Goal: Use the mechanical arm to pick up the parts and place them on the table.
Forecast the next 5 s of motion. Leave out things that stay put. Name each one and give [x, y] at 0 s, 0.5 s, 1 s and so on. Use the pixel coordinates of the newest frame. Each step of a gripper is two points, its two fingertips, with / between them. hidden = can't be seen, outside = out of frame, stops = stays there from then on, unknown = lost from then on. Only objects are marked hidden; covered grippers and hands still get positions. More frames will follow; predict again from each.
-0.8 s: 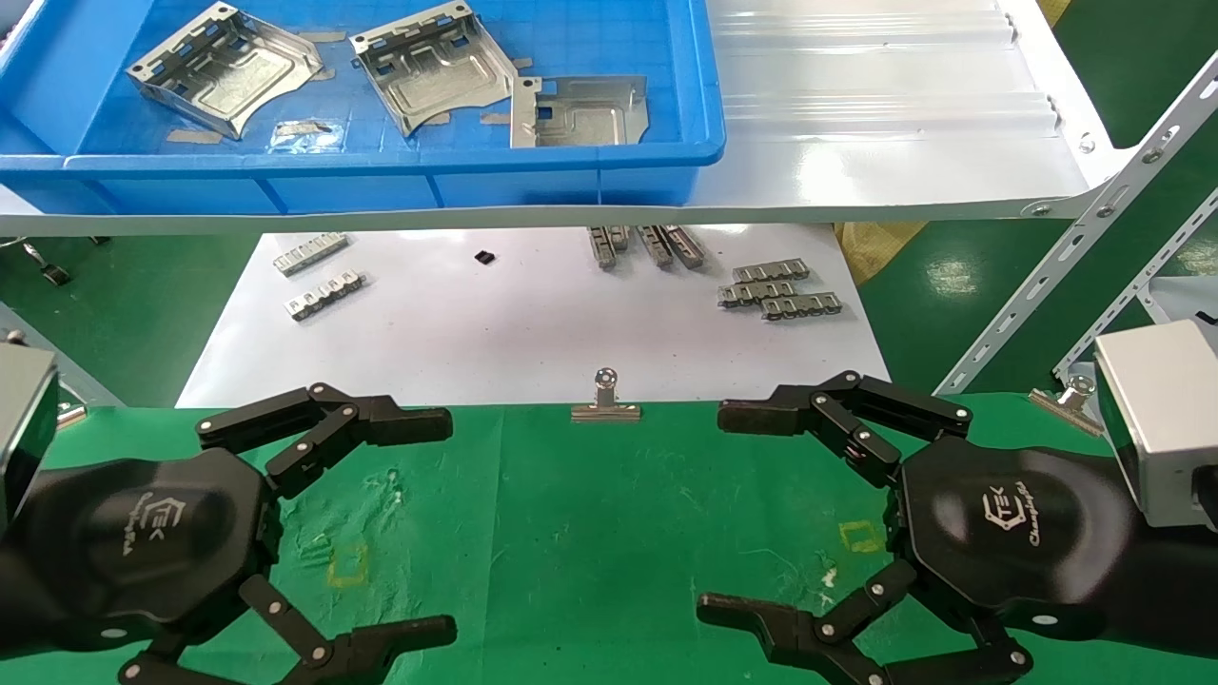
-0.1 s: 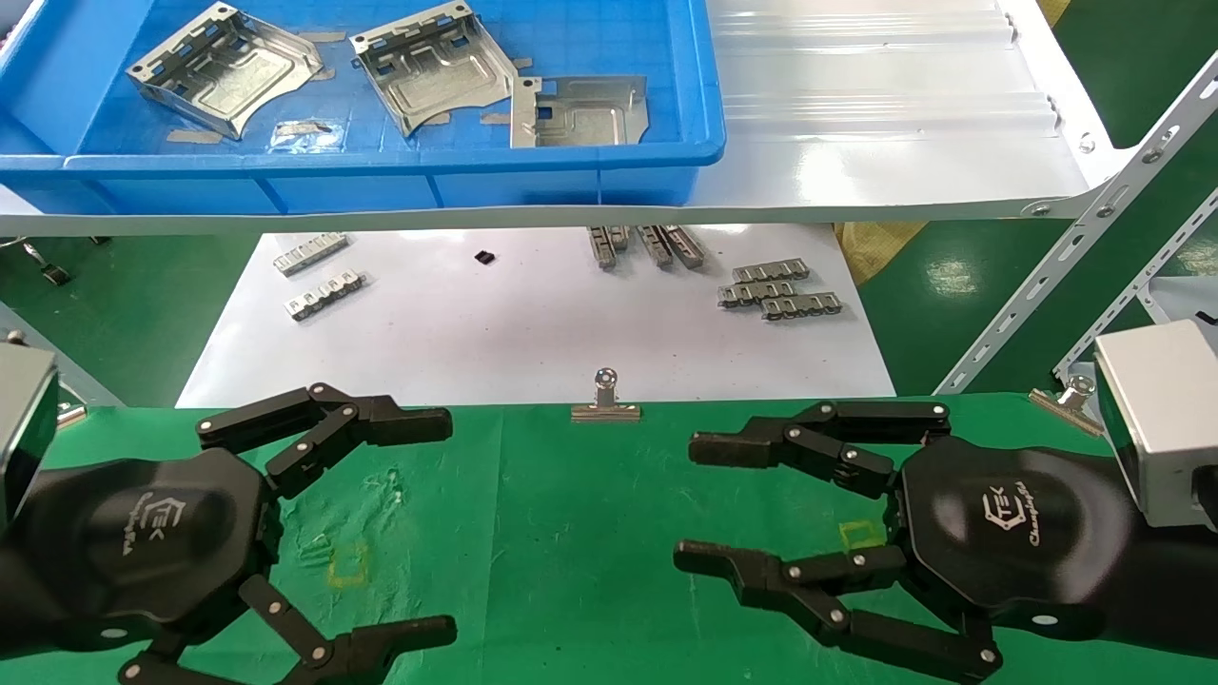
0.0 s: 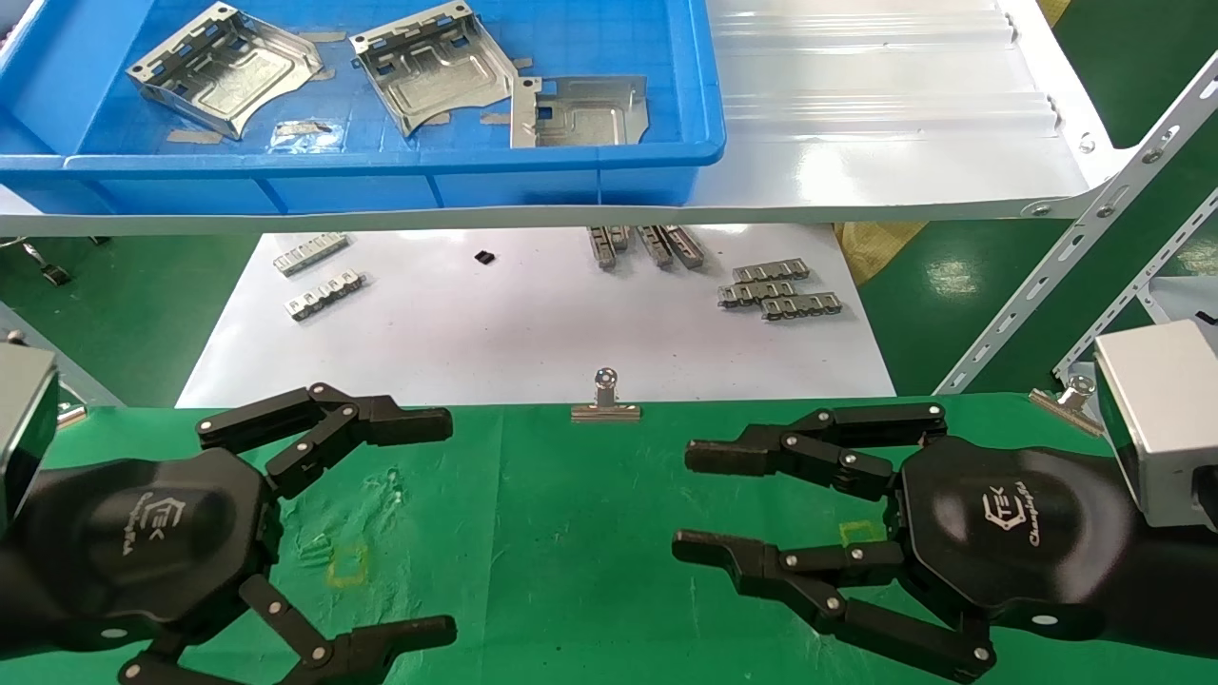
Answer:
stamped silver metal bracket: [432, 67] [432, 67] [432, 67] [428, 70] [423, 74] [419, 78] [411, 74] [411, 74] [417, 67] [414, 233] [411, 400]
robot's left gripper: [449, 603]/[445, 434] [465, 550]/[453, 387] [527, 67]/outside outside outside [435, 5]/outside [416, 40]/outside [398, 41]/[358, 8] [395, 10]/outside [443, 15]/[437, 0] [410, 307]/[409, 291]
robot's right gripper: [687, 560]/[692, 455] [680, 520]/[682, 488] [679, 509]/[680, 499] [679, 509]/[680, 499] [679, 509]/[680, 499] [679, 509]/[680, 499] [679, 510]/[680, 497] [681, 531]/[684, 478] [694, 578]/[700, 442] [710, 610]/[716, 422] [715, 618]/[720, 418]

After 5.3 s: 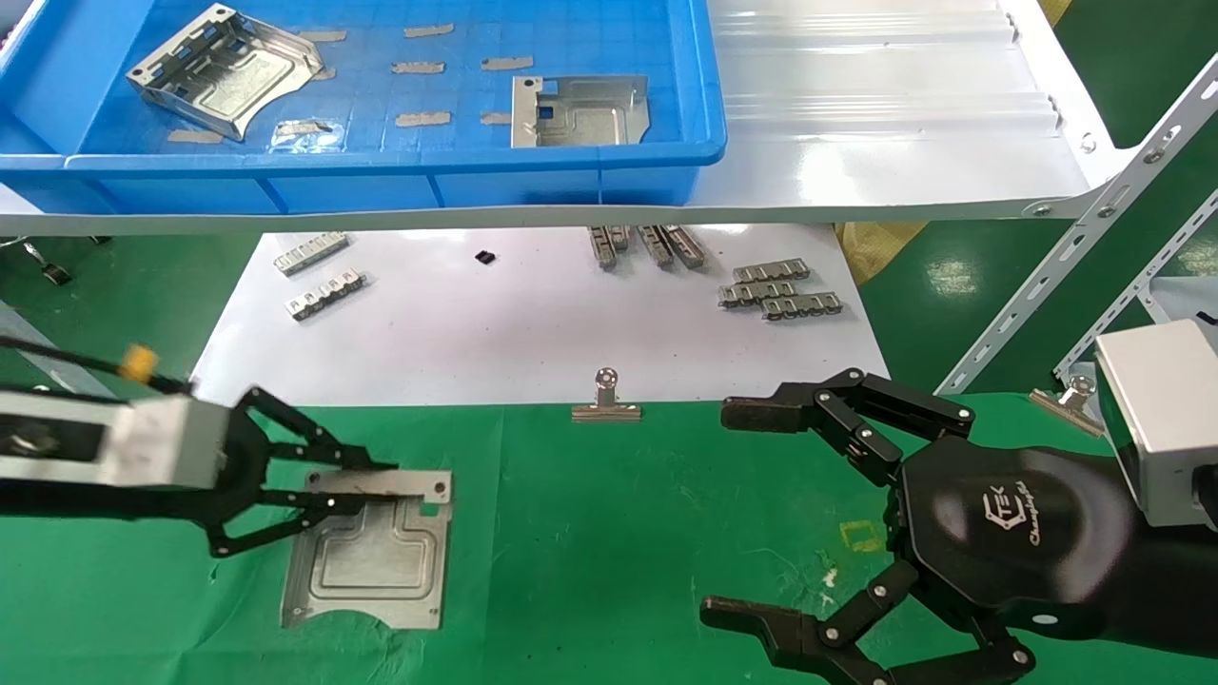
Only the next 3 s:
stamped silver metal bracket: [369, 548] [354, 561] stops
robot's left gripper: [386, 445]/[387, 430] [370, 513]/[371, 500] [366, 502]/[368, 482] [369, 477]/[366, 427] [382, 488]/[374, 408] [418, 484]/[404, 389] [441, 488]/[424, 381]

